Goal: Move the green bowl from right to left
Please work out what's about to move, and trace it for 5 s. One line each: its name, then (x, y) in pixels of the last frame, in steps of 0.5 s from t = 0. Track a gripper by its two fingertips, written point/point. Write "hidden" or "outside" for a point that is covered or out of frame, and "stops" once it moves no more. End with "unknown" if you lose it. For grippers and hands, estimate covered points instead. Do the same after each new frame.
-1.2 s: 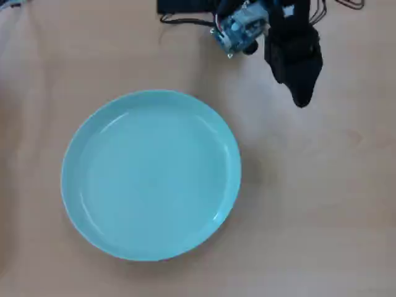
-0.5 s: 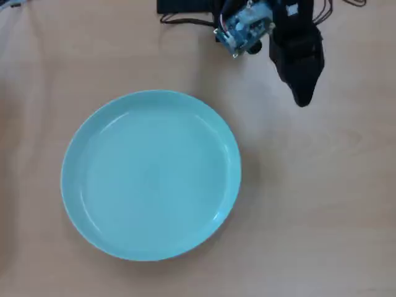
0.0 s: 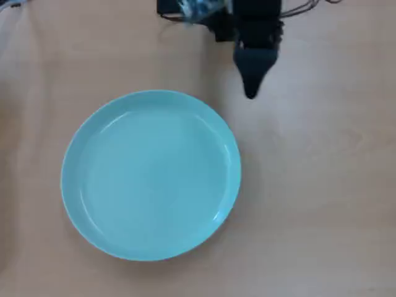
turquoise green shallow bowl: (151, 175) (151, 175) (151, 175) (151, 175) (151, 175) (151, 175) (151, 174) (156, 177) (165, 183) (222, 181) (279, 178)
black robot gripper: (251, 98)/(249, 72) (193, 87)/(199, 64) (183, 94)/(189, 75) (179, 101)/(183, 81) (177, 108)/(182, 86) (176, 116)/(180, 90) (176, 111)/(179, 93) (179, 107)/(181, 96) (184, 111)/(186, 101) (222, 110)/(222, 101) (259, 109)/(258, 101)

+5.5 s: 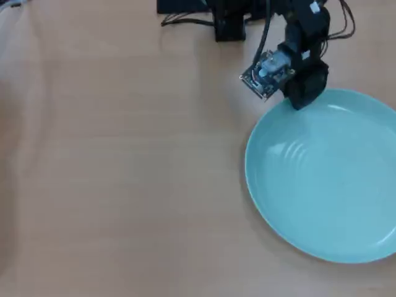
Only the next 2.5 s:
turquoise green shallow bowl: (336, 176) (355, 164) (362, 159) (365, 155) (365, 150) (365, 149)
black robot gripper: (297, 108)/(295, 101) (310, 101)/(307, 95) (314, 98)/(311, 92) (316, 96)/(313, 90) (322, 94)/(314, 87) (346, 102)/(316, 85)

